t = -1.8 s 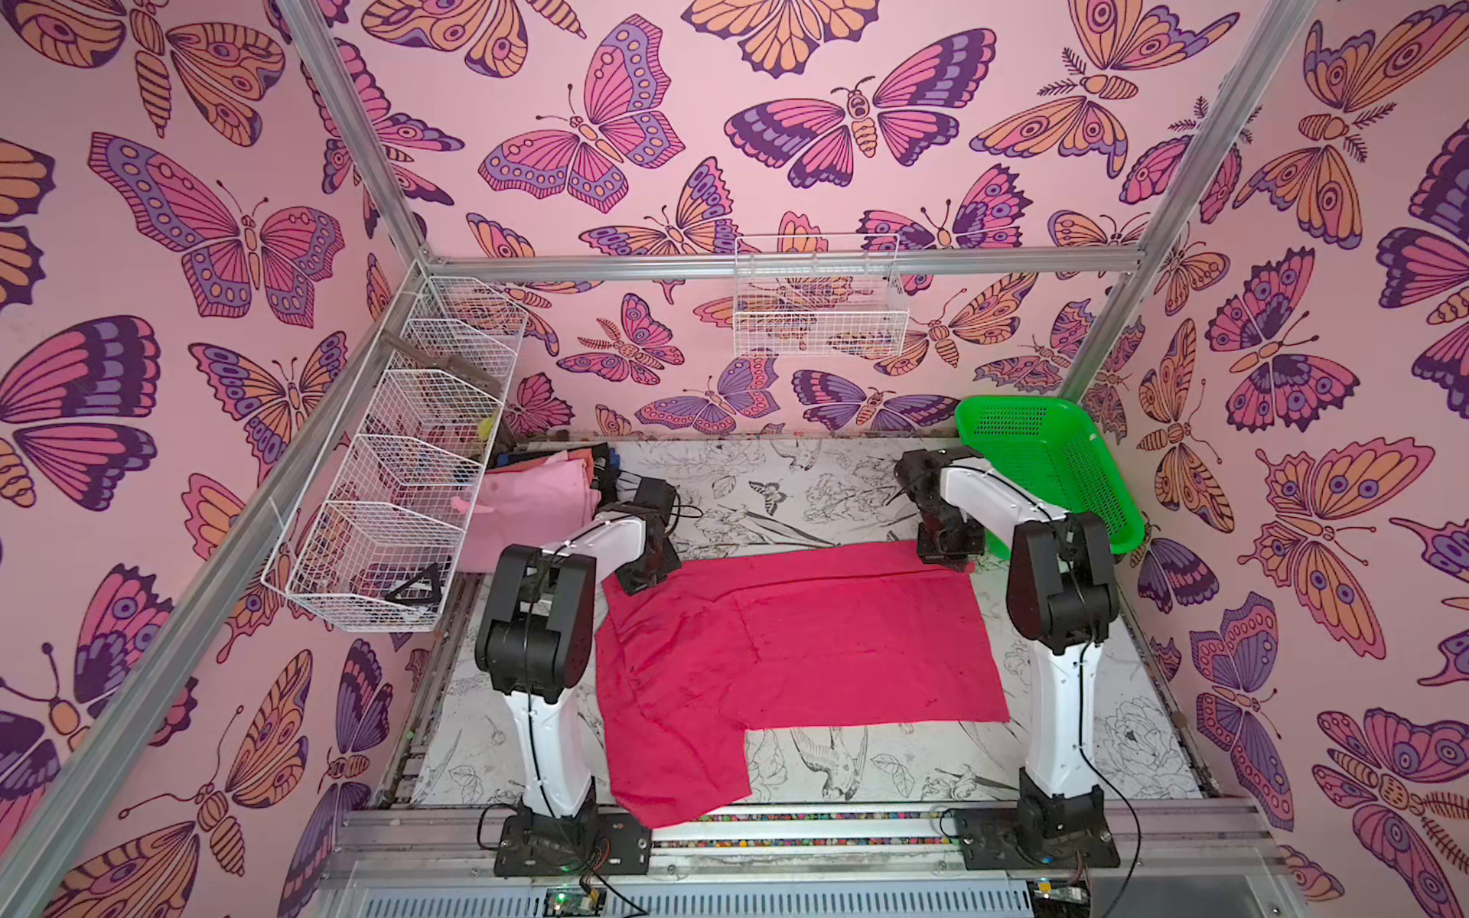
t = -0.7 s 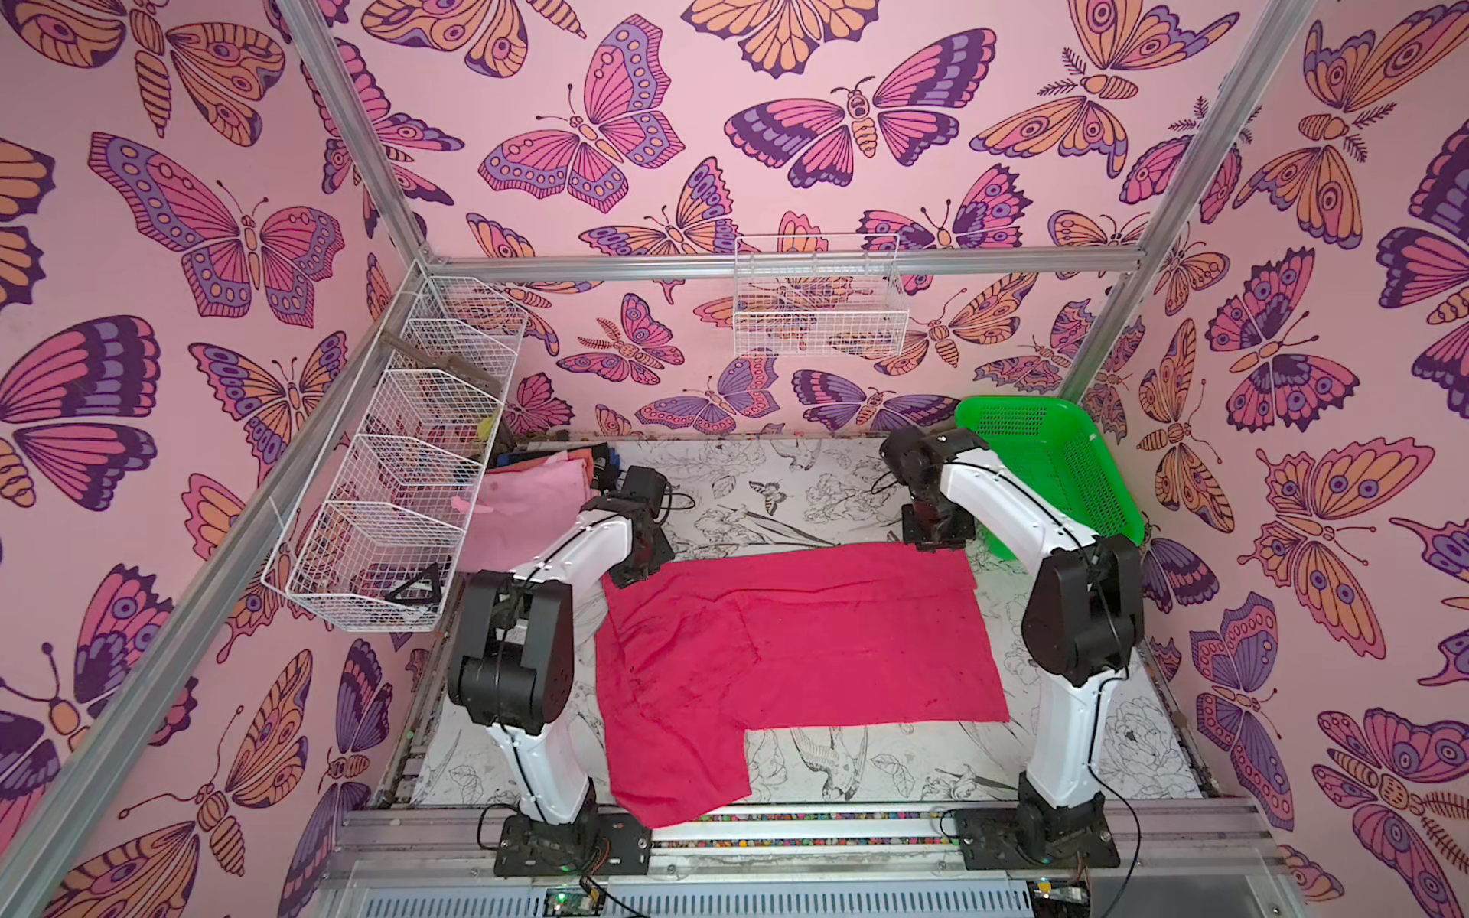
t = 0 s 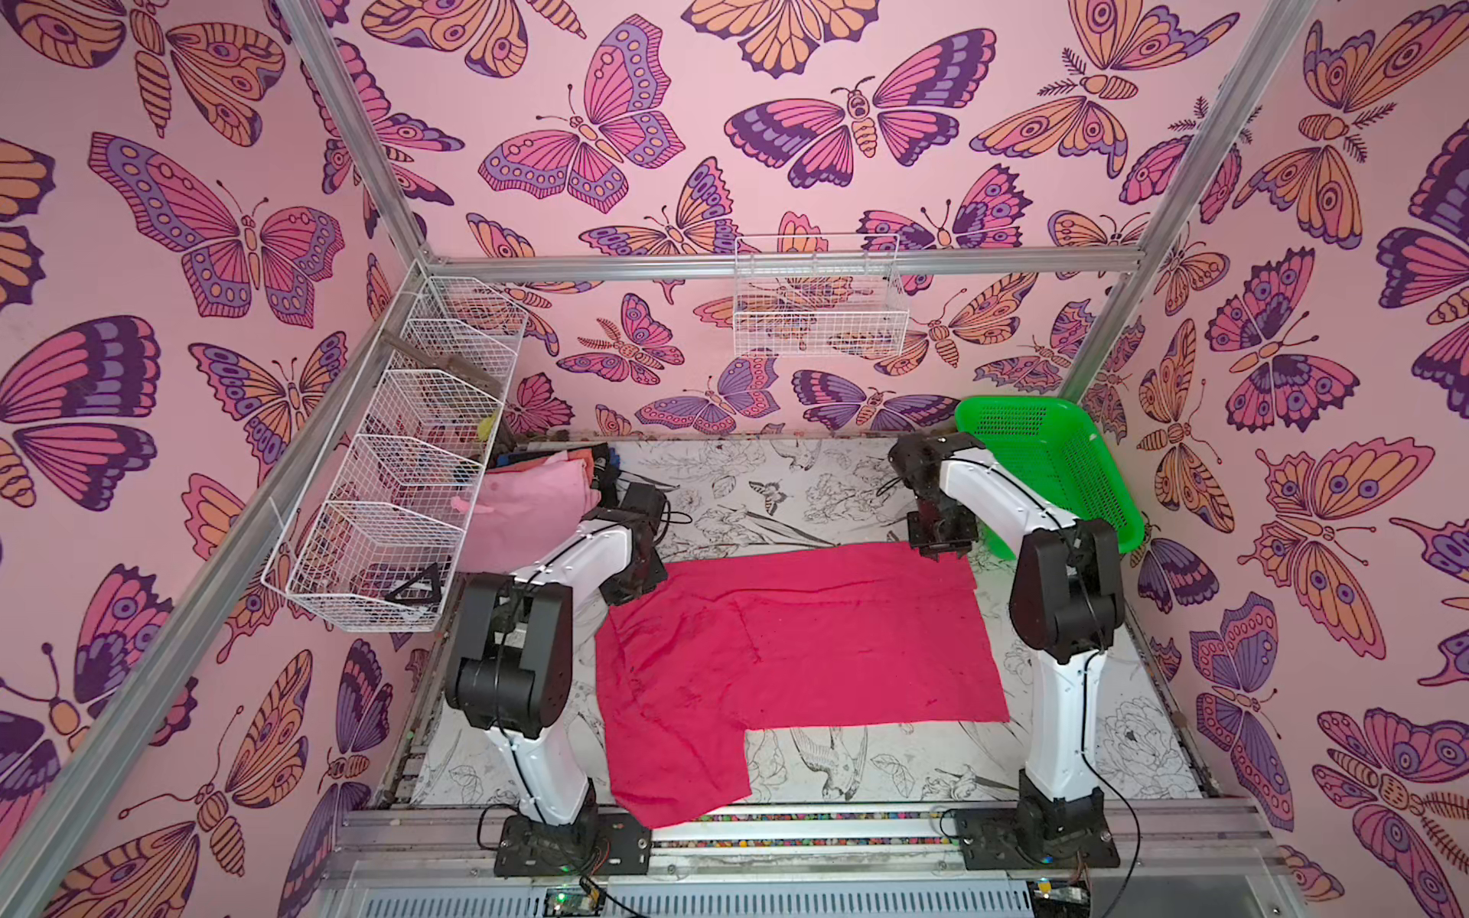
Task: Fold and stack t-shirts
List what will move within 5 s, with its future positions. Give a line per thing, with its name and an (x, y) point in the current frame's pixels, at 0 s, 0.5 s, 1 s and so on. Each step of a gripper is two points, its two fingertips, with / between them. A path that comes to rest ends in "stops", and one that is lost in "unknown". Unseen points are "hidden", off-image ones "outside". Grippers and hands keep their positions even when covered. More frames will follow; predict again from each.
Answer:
robot's left gripper: (627, 593)/(635, 589) (605, 589)/(621, 582) (603, 593)/(623, 583) (613, 585)/(622, 581) (615, 578)/(617, 577) (612, 573)/(614, 571) (611, 561)/(613, 560) (611, 562)/(613, 561) (611, 563)/(614, 562) (612, 559)/(614, 558) (615, 549)/(617, 548)

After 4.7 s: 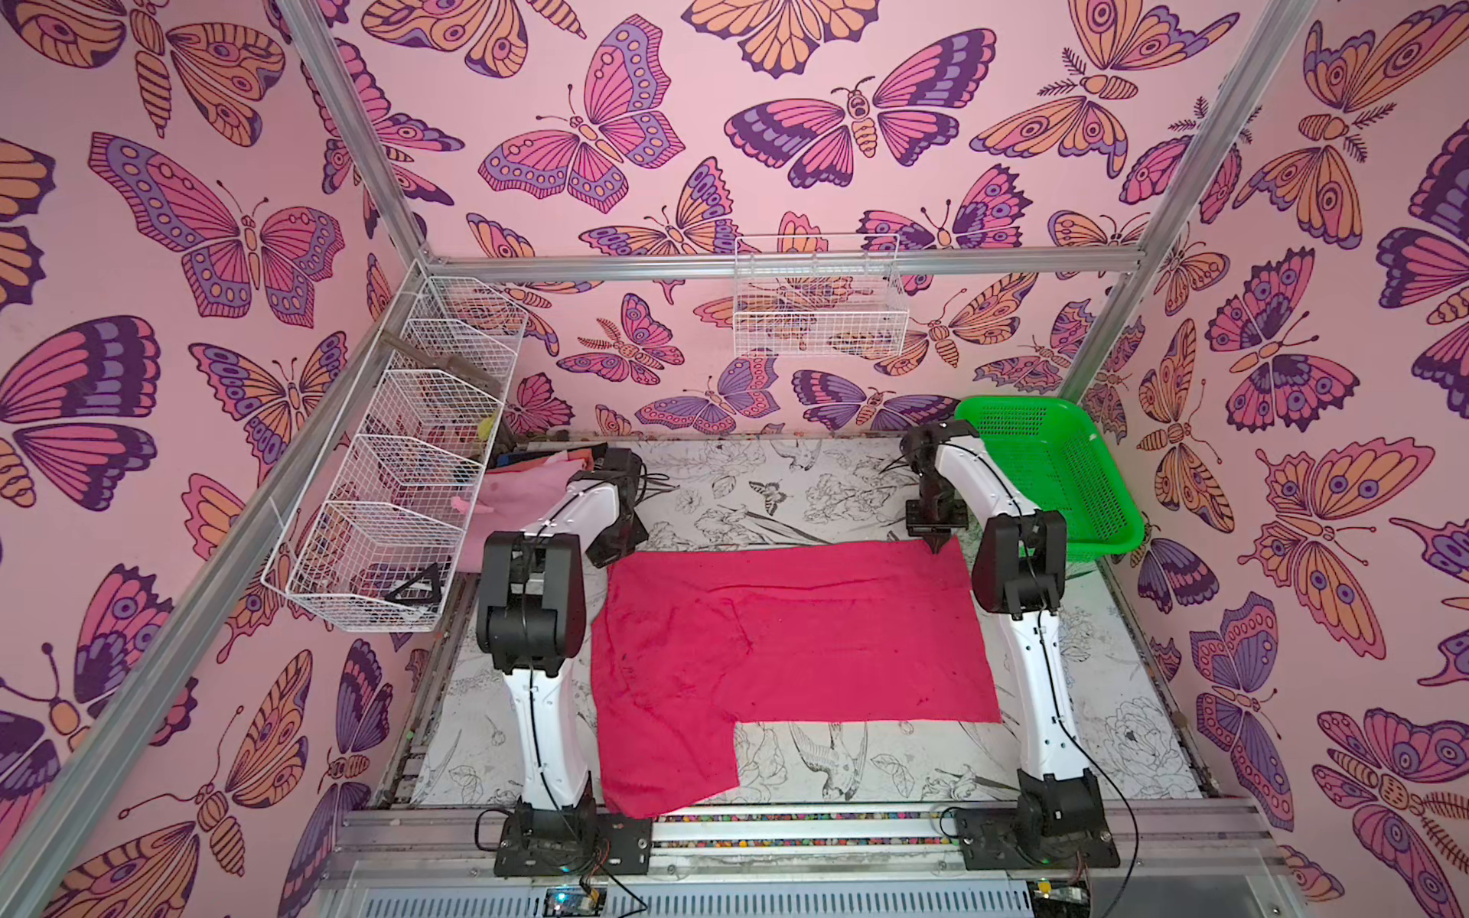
red t-shirt: (767, 652) (764, 647) (764, 645) (762, 643) (762, 643) (762, 643) (762, 643) (760, 639) (758, 629) (761, 621) (766, 614)
robot's left gripper: (613, 556)/(615, 555) (616, 543)/(619, 542) (618, 542)/(620, 541) (618, 539)/(620, 538) (618, 539)/(620, 538) (618, 539)/(620, 538) (618, 539)/(620, 538) (618, 535)/(620, 534) (617, 522)/(619, 521) stops
robot's right gripper: (933, 551)/(934, 551) (935, 548)/(936, 548) (933, 537)/(934, 537) (930, 532)/(937, 533) (924, 535)/(961, 538) (923, 536)/(949, 540) (932, 539)/(933, 539) (931, 537)/(932, 537) (924, 524)/(925, 525) (921, 499)/(923, 499) (925, 502)/(927, 503)

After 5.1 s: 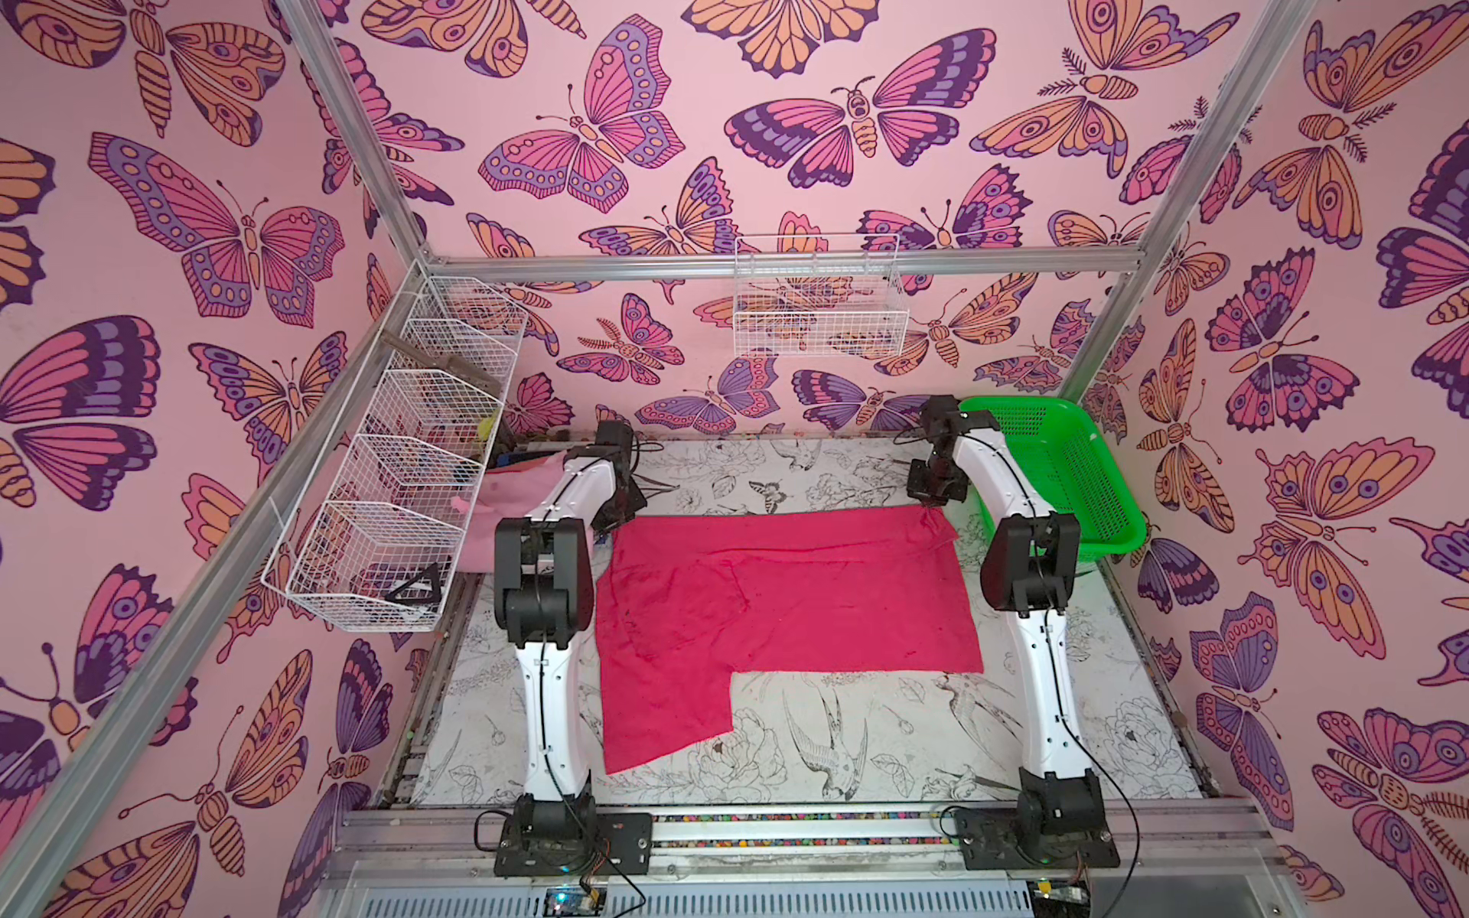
robot's left gripper: (618, 521)/(620, 520) (608, 523)/(624, 515) (607, 506)/(629, 493) (613, 611)/(640, 594) (608, 695)/(637, 672) (592, 691)/(620, 669) (587, 696)/(612, 679) (605, 684)/(608, 683) (609, 682)/(610, 682) (620, 666)/(621, 665) (620, 664)/(621, 663)
robot's right gripper: (925, 502)/(927, 503) (921, 503)/(942, 508) (933, 464)/(956, 470) (935, 596)/(969, 604) (948, 637)/(984, 647) (939, 641)/(973, 652) (938, 638)/(973, 649) (941, 639)/(973, 650) (960, 646)/(993, 656) (964, 667)/(994, 675) (964, 669)/(983, 674)

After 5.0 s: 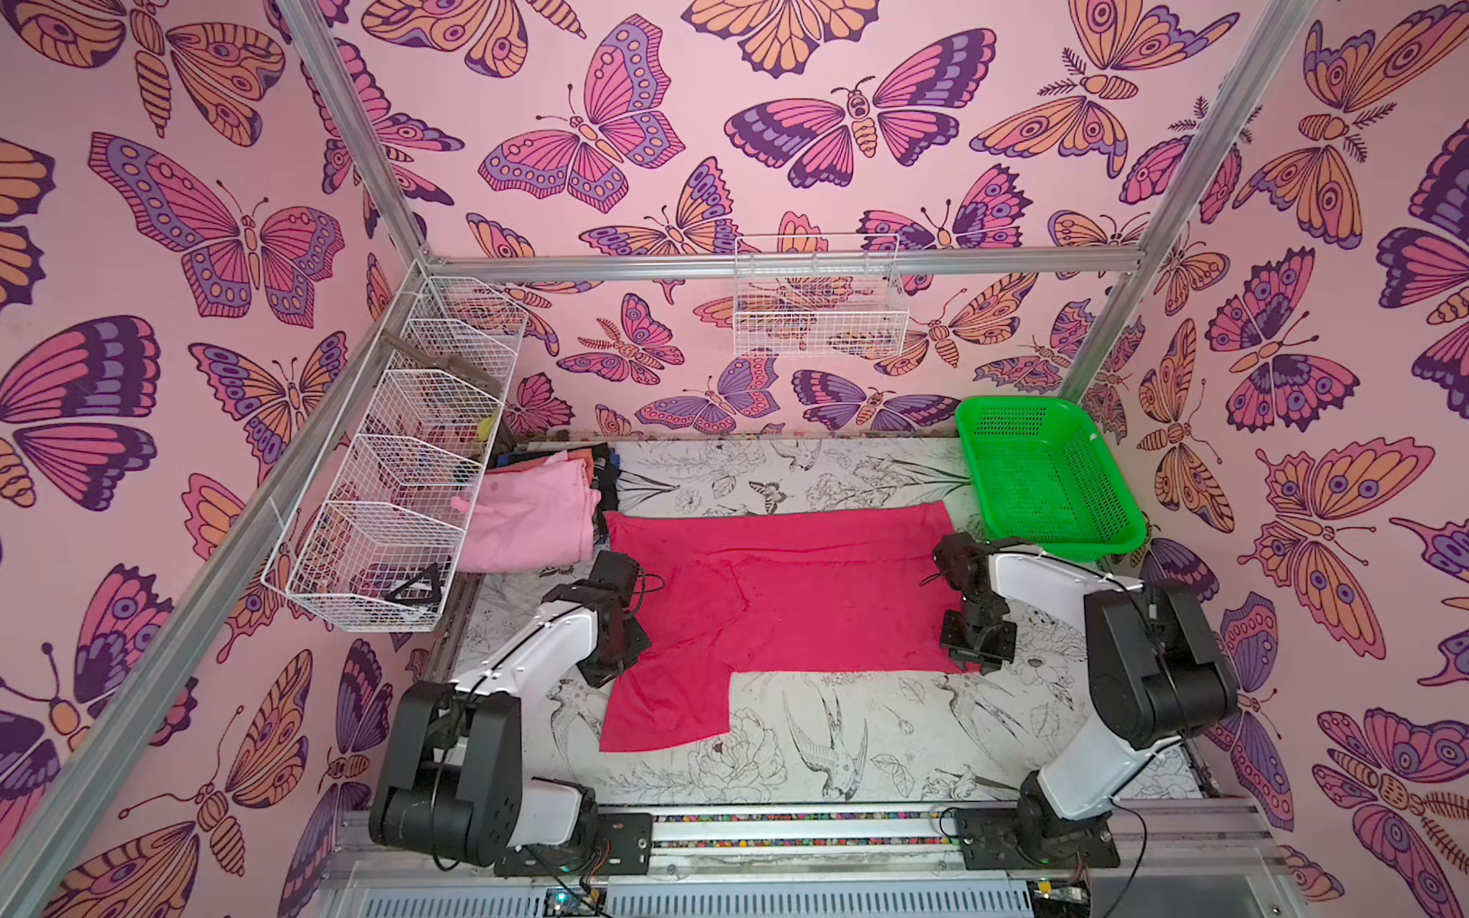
red t-shirt: (769, 608) (769, 608) (771, 595) (773, 582) (775, 572) stops
robot's left gripper: (620, 664)/(621, 663) (619, 664)/(620, 663) (622, 624)/(623, 623) (627, 574)/(628, 573) (626, 567)/(628, 566) (624, 550)/(625, 549) (623, 549)/(623, 548) stops
robot's right gripper: (964, 669)/(983, 674) (968, 669)/(970, 669) (963, 618)/(965, 619) (961, 595)/(963, 595) (957, 577)/(958, 577) (957, 573)/(959, 574) (957, 574)/(958, 574) (957, 569)/(958, 570) stops

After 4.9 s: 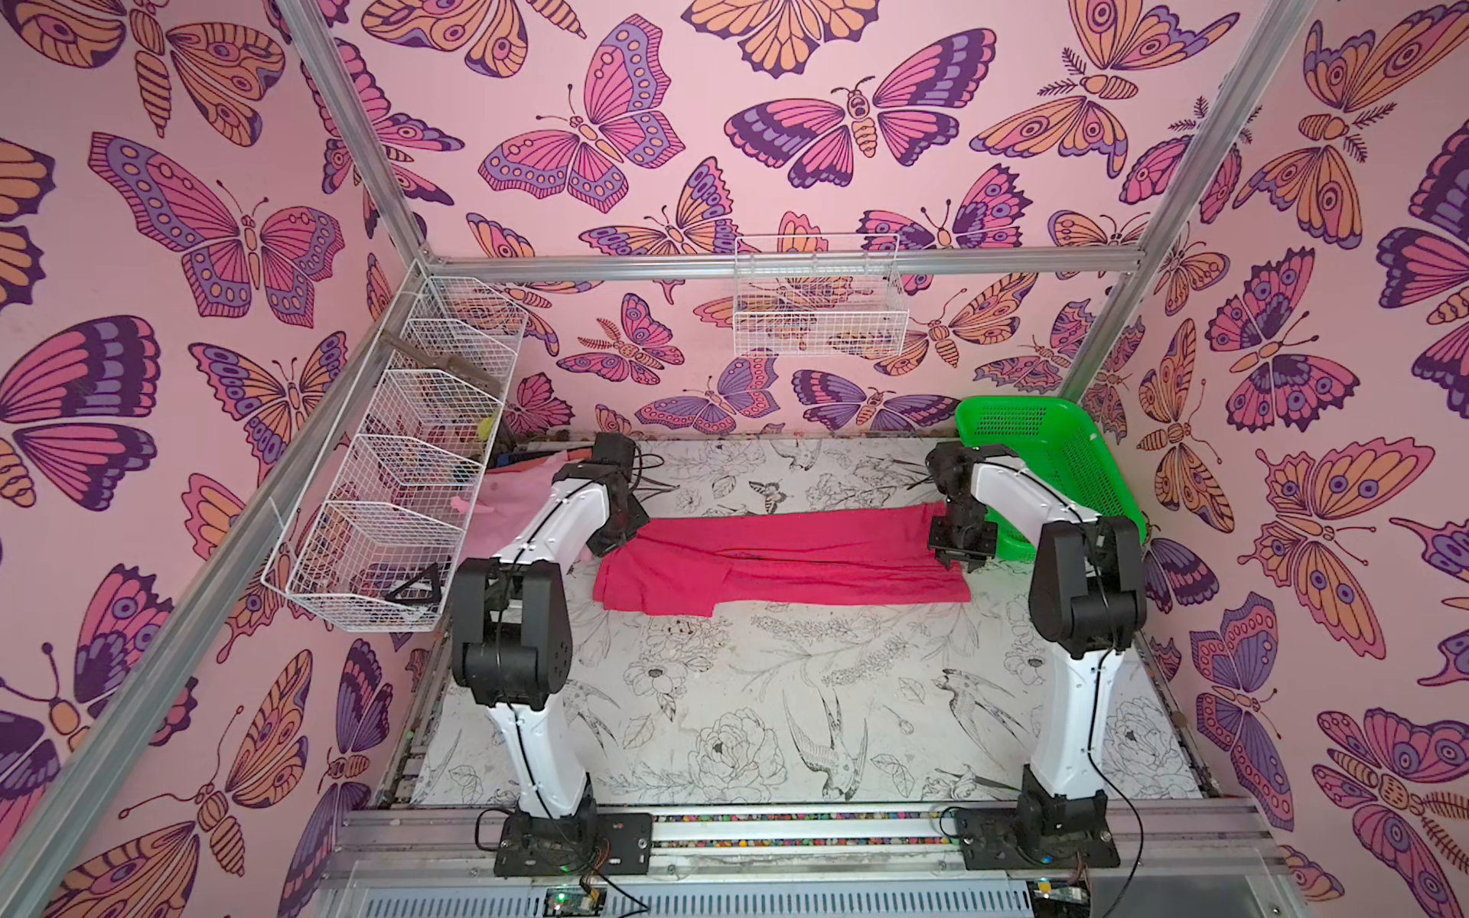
robot's left gripper: (618, 538)/(619, 537) (619, 539)/(620, 538) (616, 541)/(624, 536) (612, 541)/(628, 530) (602, 606)/(623, 591) (606, 616)/(626, 601) (602, 623)/(621, 608) (600, 625)/(618, 611) stops
robot's right gripper: (948, 567)/(968, 571) (954, 568)/(972, 571) (938, 569)/(938, 569) (891, 574)/(913, 575) (776, 585)/(809, 584) (717, 609)/(746, 615) (702, 615)/(729, 621) (704, 616)/(712, 618) stops

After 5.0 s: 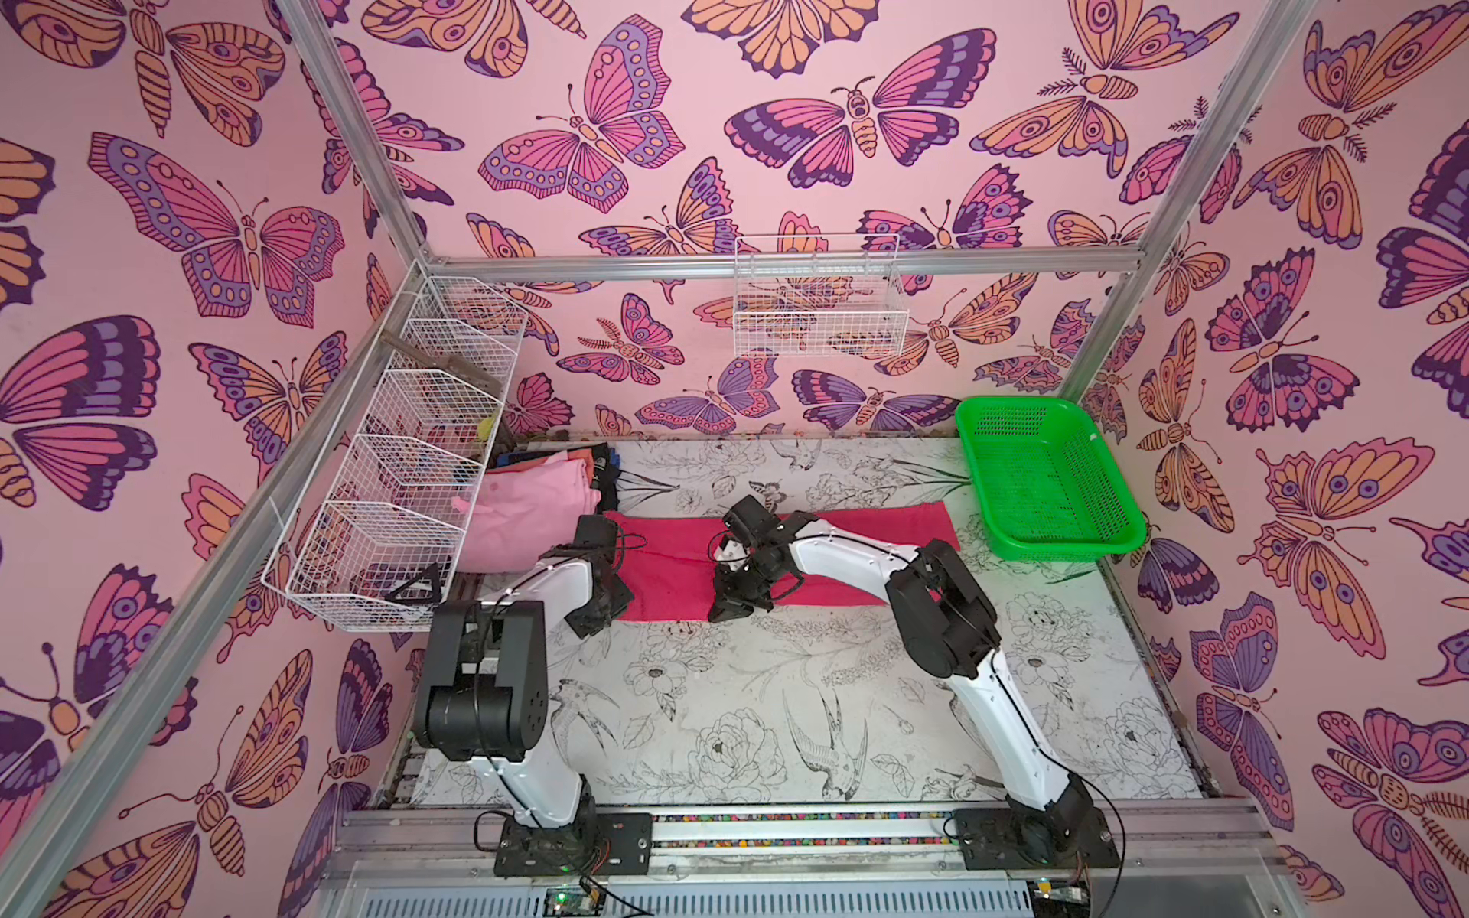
robot's left gripper: (596, 621)/(608, 612) (605, 613)/(612, 608) (609, 610)/(610, 609) (619, 588)/(620, 587) (622, 548)/(623, 547) (626, 541)/(627, 540) (630, 527)/(631, 527) (634, 528)/(635, 527) (639, 525)/(640, 524) (645, 508)/(646, 507) (641, 502)/(655, 493)
robot's right gripper: (710, 618)/(710, 618) (710, 617)/(711, 618) (710, 617)/(710, 617) (712, 616)/(713, 617) (705, 585)/(706, 585) (716, 555)/(717, 555) (719, 553)/(720, 553) (726, 545)/(729, 545) (728, 539)/(736, 539) (736, 542)/(751, 543) (769, 553)/(785, 553)

